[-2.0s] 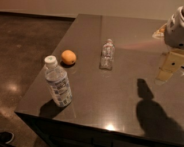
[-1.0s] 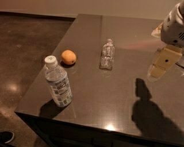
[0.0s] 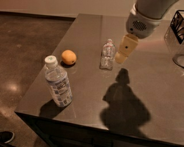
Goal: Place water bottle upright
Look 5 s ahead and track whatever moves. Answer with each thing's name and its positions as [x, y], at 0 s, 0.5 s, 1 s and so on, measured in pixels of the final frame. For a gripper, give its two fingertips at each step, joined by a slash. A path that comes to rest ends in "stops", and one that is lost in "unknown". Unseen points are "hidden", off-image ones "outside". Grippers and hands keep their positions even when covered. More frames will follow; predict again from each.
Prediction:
robot gripper: [118, 63]/[132, 33] [105, 58]/[122, 33] [101, 57]/[120, 34] [97, 52]/[123, 36] [93, 48]/[127, 38] [90, 45]/[129, 40] [90, 45]/[127, 42] [90, 47]/[124, 46] [93, 49]/[121, 50] [98, 50]/[116, 49] [99, 47]/[113, 45]

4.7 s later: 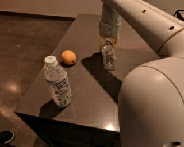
clear water bottle with red label: [108, 53] [108, 49] [107, 46] [107, 42] [108, 38] [109, 37] [109, 37] [112, 38] [113, 39] [114, 40] [115, 41]
robot gripper: [100, 50]/[115, 48] [99, 46]/[112, 43] [98, 42]/[109, 38] [98, 39]/[107, 34] [100, 35]/[106, 30] [101, 35]/[108, 30] [102, 36]/[111, 30] [105, 38]/[114, 31] [106, 39]/[116, 32] [107, 40]/[118, 33] [108, 41]/[118, 33]

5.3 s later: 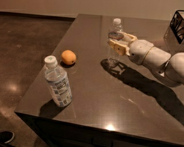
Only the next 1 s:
clear water bottle with red label: [115, 42] [115, 44] [116, 48]
robot gripper: [109, 41]/[119, 34] [106, 45]/[121, 34] [104, 52]/[129, 33]

